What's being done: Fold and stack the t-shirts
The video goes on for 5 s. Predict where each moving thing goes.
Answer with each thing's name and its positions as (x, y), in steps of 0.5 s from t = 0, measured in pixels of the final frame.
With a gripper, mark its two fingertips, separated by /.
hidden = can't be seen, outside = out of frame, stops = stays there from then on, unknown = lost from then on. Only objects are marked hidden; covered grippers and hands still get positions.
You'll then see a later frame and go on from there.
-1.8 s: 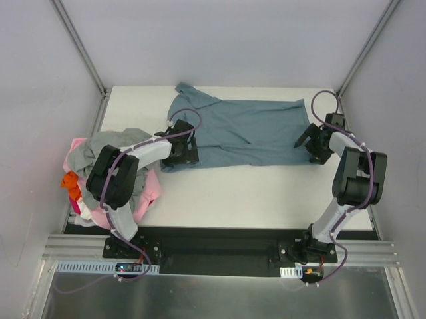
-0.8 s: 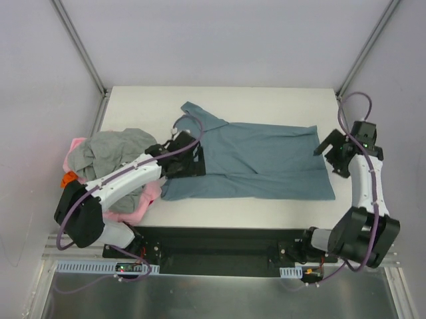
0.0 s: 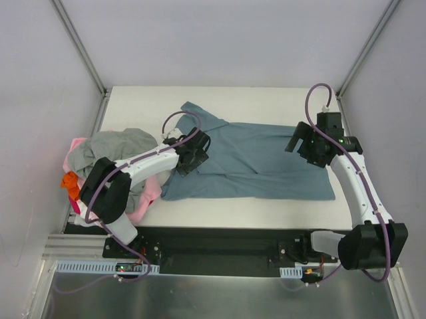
robot's left gripper: (188, 170)/(202, 160) (197, 170)/(199, 167) (210, 149)/(210, 148) (211, 135)/(231, 128) (182, 177)/(202, 171) (173, 192)/(186, 189) (171, 194)/(184, 191) (171, 188)/(185, 186) (166, 181)/(180, 179) (171, 184)/(176, 183) (173, 178)/(175, 178)
robot's right gripper: (287, 150)/(308, 160) (287, 151)/(309, 161) (288, 152)/(309, 162) (286, 153)/(307, 163) (232, 158)/(252, 160) (219, 155)/(230, 156) (222, 156)/(231, 156) (227, 158)/(227, 158) (231, 150)/(231, 150) (228, 152)/(234, 151) (231, 147)/(239, 147)

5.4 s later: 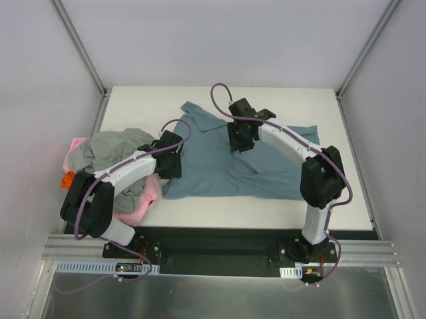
robot's left gripper: (171, 177)/(179, 176) (171, 178)/(175, 178) (173, 179)/(174, 179) (177, 169)/(177, 169) (169, 169)/(180, 170) (182, 136)/(196, 134) (183, 129)/(197, 125) (183, 104)/(193, 95) (177, 109)/(184, 100) (183, 106)/(185, 102) (183, 106)/(183, 106)
robot's right gripper: (232, 152)/(240, 151) (232, 153)/(240, 152) (233, 155)/(241, 154) (235, 157)/(242, 156) (233, 157)/(242, 157) (222, 154)/(230, 154) (222, 142)/(234, 143) (284, 109)/(298, 118) (296, 115)/(309, 125) (303, 119)/(315, 130) (309, 121)/(321, 131)

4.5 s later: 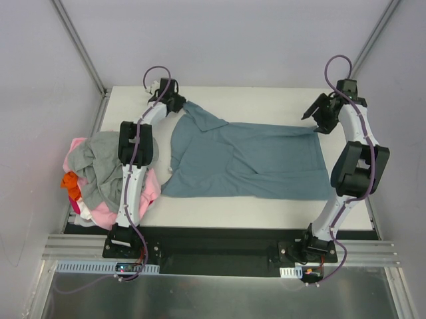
robot's left gripper: (183, 106)/(185, 102) (183, 105)/(183, 105) (181, 92)/(182, 92) (182, 91)/(182, 91) (181, 87)/(182, 87) (179, 80)/(179, 79) (184, 104)/(184, 103) (181, 115)/(181, 115) (180, 123)/(181, 123) (182, 128)/(183, 128) (182, 130)/(182, 129)
robot's right gripper: (303, 119)/(315, 130) (310, 120)/(322, 130) (312, 120)/(323, 129) (312, 123)/(320, 130) (314, 128)/(314, 128) (316, 122)/(316, 122) (317, 127)/(317, 127) (315, 134)/(315, 134) (318, 138)/(318, 138) (311, 142)/(321, 147) (312, 138)/(323, 145)

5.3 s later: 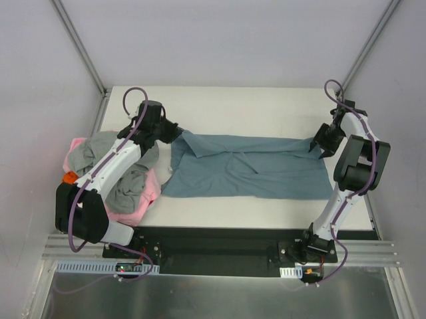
blue-gray t-shirt: (246, 166) (246, 166) (246, 166) (246, 166) (246, 161) (246, 156) (244, 155) (246, 161) (249, 166) stops
robot's left gripper: (182, 130)/(182, 129) (182, 132)/(182, 132) (182, 132)/(182, 132) (181, 128)/(182, 128) (179, 122)/(179, 122) (185, 85)/(185, 85) (189, 88)/(189, 88) (187, 115)/(187, 114) (181, 143)/(181, 143) (176, 147)/(177, 146) (182, 158)/(182, 157)
robot's right gripper: (311, 151)/(320, 157) (312, 152)/(320, 157) (312, 155)/(318, 159) (319, 149)/(321, 150) (321, 143)/(321, 143) (320, 121)/(320, 121) (317, 125)/(317, 125) (324, 128)/(324, 128) (325, 144)/(325, 144) (327, 146)/(327, 146) (328, 151)/(328, 151)

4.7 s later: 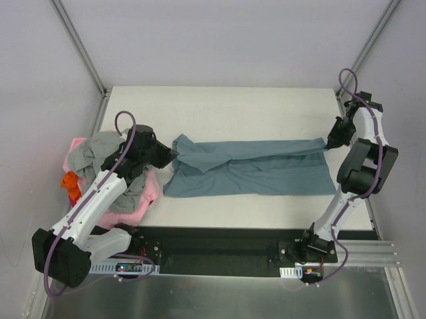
robot's left gripper: (177, 153)/(177, 152) (185, 161)/(186, 161) (188, 163)/(188, 163) (189, 170)/(190, 170) (189, 171)/(190, 170) (175, 149)/(190, 132) (175, 167)/(182, 162) (176, 156)/(182, 151) (172, 136)/(178, 133) (174, 140)/(176, 140) (171, 144)/(172, 144)
robot's right gripper: (328, 148)/(328, 148) (327, 153)/(327, 154) (327, 155)/(328, 155) (325, 157)/(327, 159) (319, 141)/(338, 153) (286, 132)/(308, 140) (224, 163)/(233, 163) (216, 162)/(220, 162) (227, 162)/(230, 162) (234, 160)/(238, 160) (238, 162)/(241, 162)

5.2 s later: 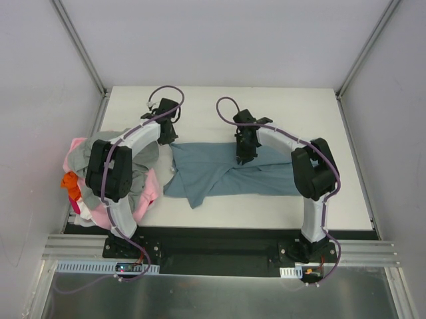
robot's left gripper: (167, 142)/(168, 142) (161, 140)/(168, 138) (184, 163)/(195, 159) (184, 211)/(193, 203) (187, 208)/(192, 204) (194, 193)/(194, 193) (193, 195)/(202, 189) (186, 208)/(197, 201) (192, 205)/(192, 205) (195, 183)/(196, 183) (186, 159)/(187, 159)
robot's right gripper: (239, 163)/(243, 163) (238, 165)/(244, 165) (236, 149)/(247, 151) (248, 166)/(260, 169) (251, 166)/(263, 168) (236, 174)/(247, 176) (236, 175)/(248, 177) (238, 177)/(250, 179) (239, 178)/(251, 179) (239, 177)/(250, 179) (220, 172)/(231, 175)

